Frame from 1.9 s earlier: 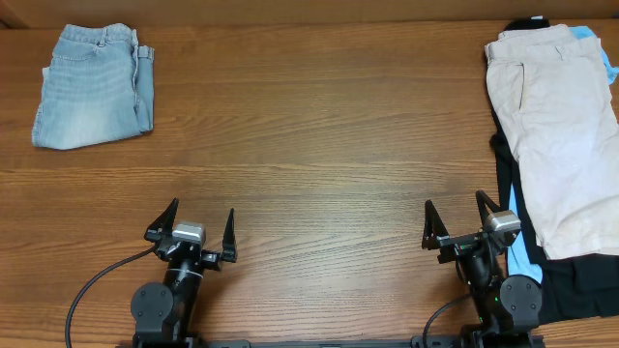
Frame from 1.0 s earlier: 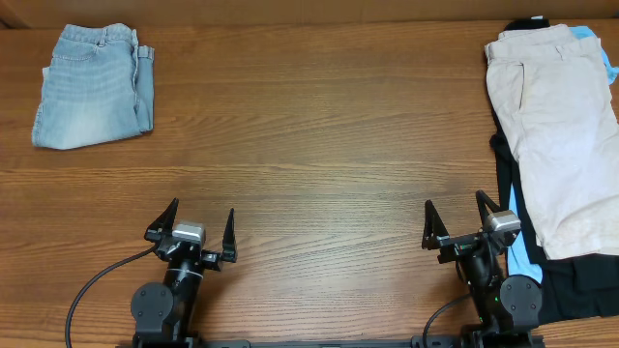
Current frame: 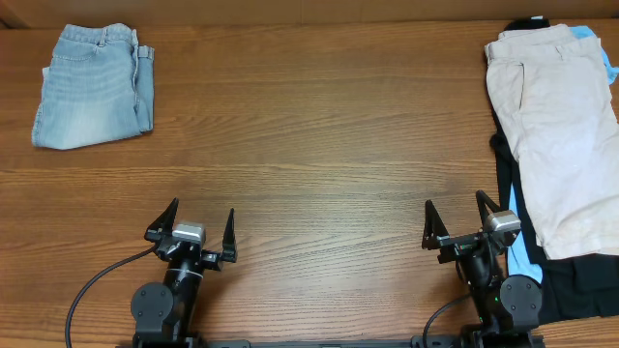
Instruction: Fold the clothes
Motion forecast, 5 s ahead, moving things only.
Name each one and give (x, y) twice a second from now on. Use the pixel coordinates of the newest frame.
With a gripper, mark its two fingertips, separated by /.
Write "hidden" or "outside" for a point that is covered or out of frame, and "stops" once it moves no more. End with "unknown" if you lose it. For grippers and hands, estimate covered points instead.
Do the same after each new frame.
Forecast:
beige shorts: (565, 137) (565, 137) (565, 137) (565, 137) (565, 137) (565, 137) (565, 137) (565, 137) (563, 137) (553, 135) (550, 136)
black garment: (561, 184) (561, 184) (561, 184) (561, 184) (561, 184) (561, 184) (561, 184) (561, 184) (559, 183) (549, 180) (548, 179)
robot's left gripper: (179, 200)/(231, 209) (179, 200)/(231, 209) (178, 200)/(230, 209) (177, 191)/(231, 203) (164, 122)/(223, 131) (182, 40)/(237, 48) (211, 59)/(255, 62) (247, 88)/(286, 89) (249, 90)/(285, 89) (243, 90)/(284, 91) (224, 99)/(266, 98)
robot's right gripper: (428, 202)/(476, 192) (428, 202)/(476, 192) (428, 202)/(476, 192) (439, 196)/(490, 187) (472, 146)/(536, 138) (447, 44)/(505, 43) (580, 79)/outside (580, 129)/(609, 151) (576, 136)/(579, 138) (561, 107)/(564, 109) (445, 111)/(449, 112)

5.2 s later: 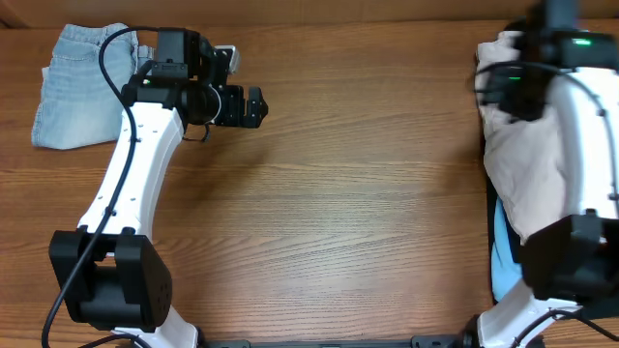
beige shorts: (549, 136) (549, 141) (548, 142) (421, 155) (357, 173) (343, 164) (343, 164) (335, 164) (319, 162) (310, 156) (300, 156)
robot's left gripper: (224, 107)/(266, 109) (227, 109)/(269, 113) (226, 106)/(268, 111) (220, 106)/(262, 109) (225, 97)/(269, 106) (258, 100)/(300, 116) (290, 136)/(325, 150) (275, 216)/(304, 220) (185, 147)/(230, 148) (252, 133)/(299, 140) (274, 226)/(294, 225)
robot's right gripper: (485, 100)/(511, 109) (576, 137)/(596, 164) (557, 144)/(557, 145) (371, 136)/(371, 136) (366, 147)/(402, 144) (389, 194)/(420, 197) (393, 205)/(422, 211) (410, 155)/(440, 163) (419, 154)/(449, 163) (416, 133)/(447, 142) (417, 138)/(449, 145)

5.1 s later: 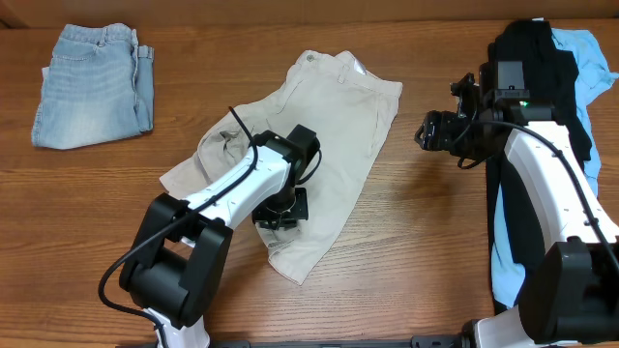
beige shorts: (298, 157) (298, 157) (298, 157) (298, 157) (296, 157) (282, 153) (277, 152) stops
robot's left gripper: (279, 227)/(283, 227) (220, 221)/(221, 221) (266, 223)/(286, 223) (252, 236)/(286, 229) (253, 231)/(253, 231) (142, 223)/(176, 190) (210, 222)/(257, 207) (241, 252)/(288, 245) (252, 257)/(280, 257) (266, 258)/(267, 258) (268, 264)/(268, 264)
robot's right gripper: (417, 138)/(449, 145) (417, 137)/(449, 143) (415, 143)/(449, 147) (415, 142)/(449, 146) (413, 136)/(447, 140) (406, 101)/(435, 103) (393, 98)/(419, 100) (392, 98)/(419, 101) (390, 107)/(416, 110) (389, 105)/(414, 107) (382, 109)/(394, 110)

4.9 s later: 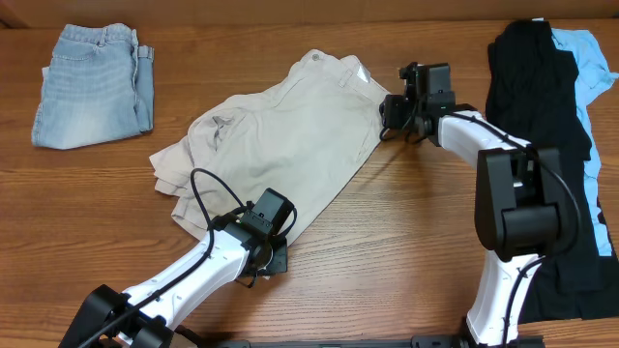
beige shorts: (275, 152) (275, 138) (382, 111) (364, 167) (350, 203) (355, 153) (353, 145) stops
robot's left gripper: (268, 264)/(268, 264) (237, 210)/(237, 210) (166, 82)/(166, 82) (102, 103)/(103, 103) (138, 107)/(139, 107) (226, 64)/(227, 64) (217, 40)/(262, 32) (237, 76)/(293, 75) (250, 121)/(299, 121) (250, 190)/(298, 193) (264, 259)/(290, 261)
robot's right gripper: (382, 109)/(398, 110) (400, 101)/(401, 101) (507, 48)/(508, 48) (598, 183)/(599, 183) (525, 114)/(526, 114) (431, 64)/(433, 64) (407, 56)/(446, 64) (441, 64)/(491, 71) (436, 99)/(486, 108) stops

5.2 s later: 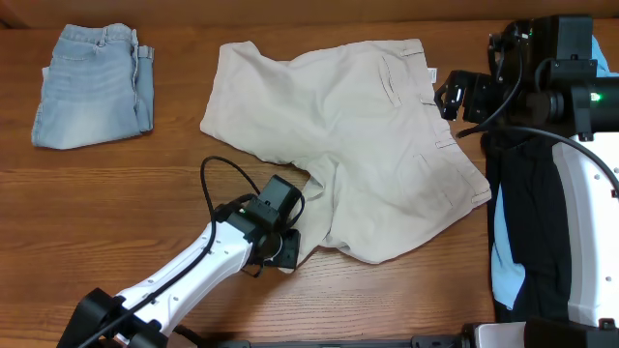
beige shorts: (353, 145) (353, 145) (351, 139) (347, 139) (346, 140) (346, 140) (340, 143) (335, 130) (332, 125) (327, 132) (325, 135)
robot's left gripper: (273, 253)/(294, 256) (283, 257)/(283, 257) (253, 160)/(253, 160) (207, 149)/(257, 142) (268, 226)/(306, 229) (292, 226)/(319, 234) (295, 238)/(295, 238) (306, 162)/(306, 162) (300, 156)/(301, 156) (302, 187)/(302, 187) (289, 123)/(319, 127)
robot's right gripper: (436, 99)/(486, 107) (439, 97)/(489, 106) (441, 97)/(491, 105) (441, 98)/(492, 106) (439, 106)/(489, 114) (438, 107)/(488, 115) (438, 107)/(487, 116) (436, 109)/(484, 118) (429, 126)/(474, 133) (401, 161)/(442, 166) (398, 161)/(437, 166)

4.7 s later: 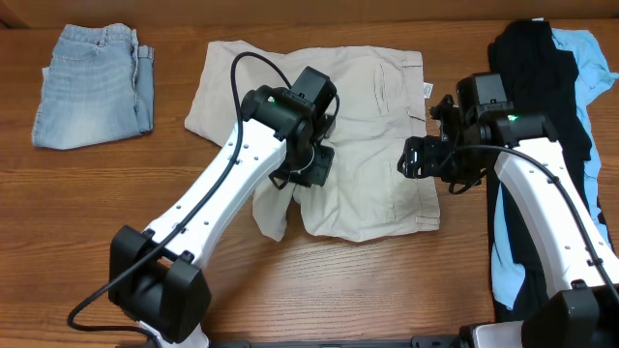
robot's left gripper: (310, 179)/(311, 179) (259, 138)/(305, 136) (276, 176)/(319, 177) (274, 219)/(289, 217) (289, 227)/(291, 227) (296, 199)/(306, 201) (305, 192)/(313, 194) (306, 184)/(310, 185) (274, 210)/(274, 210) (244, 240)/(244, 240) (257, 298)/(295, 294)
robot's right gripper: (399, 168)/(440, 172) (397, 160)/(437, 165) (397, 160)/(437, 165) (397, 158)/(437, 163) (397, 159)/(437, 164) (397, 159)/(437, 164) (397, 157)/(437, 163) (396, 155)/(436, 160) (396, 154)/(436, 159) (395, 148)/(436, 151) (395, 152)/(437, 154)

